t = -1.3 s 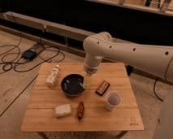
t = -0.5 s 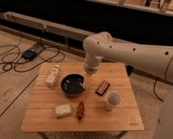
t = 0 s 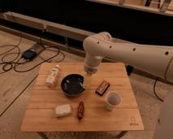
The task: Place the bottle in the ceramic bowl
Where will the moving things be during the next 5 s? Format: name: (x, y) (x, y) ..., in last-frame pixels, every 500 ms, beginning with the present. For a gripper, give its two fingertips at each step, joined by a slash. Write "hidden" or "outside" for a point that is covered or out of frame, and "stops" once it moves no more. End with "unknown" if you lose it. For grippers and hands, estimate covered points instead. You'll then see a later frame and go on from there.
white plastic bottle: (53, 77) (53, 77) (53, 77) (53, 77) (53, 77) (53, 77) (53, 77) (53, 77) (53, 76) (56, 76) hidden
robot's right gripper: (85, 88)/(88, 71) (85, 88)/(88, 71) (85, 88)/(88, 71) (84, 89)/(86, 72) (72, 89)/(74, 73) (64, 86)/(67, 72) (57, 84)/(57, 72) (51, 85)/(48, 72) (47, 89)/(42, 78) (51, 90)/(46, 80) (58, 89)/(54, 78)

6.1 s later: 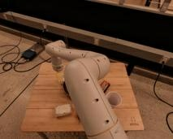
white plastic bottle: (66, 76) (67, 75) (67, 75) (67, 75) (67, 75) (67, 74) (65, 73) (64, 70) (65, 69) (69, 71) (72, 77)
robot's right gripper: (60, 84)/(57, 73) (63, 79)/(58, 68) (69, 76)/(62, 65) (71, 74)/(63, 63) (71, 75)/(63, 65) (68, 77)/(62, 69) (65, 74)/(64, 72) (64, 71)/(63, 71) (64, 69)/(64, 68) (68, 70)/(68, 70) (75, 78)/(74, 77)

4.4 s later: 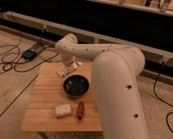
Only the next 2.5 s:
white plastic bottle: (68, 70) (72, 75) (75, 81) (77, 83) stops
robot's right gripper: (68, 70)/(67, 69) (74, 76)/(74, 76) (76, 82)/(74, 80) (79, 88)/(73, 78) (80, 88)/(72, 76) (81, 87)/(73, 75)

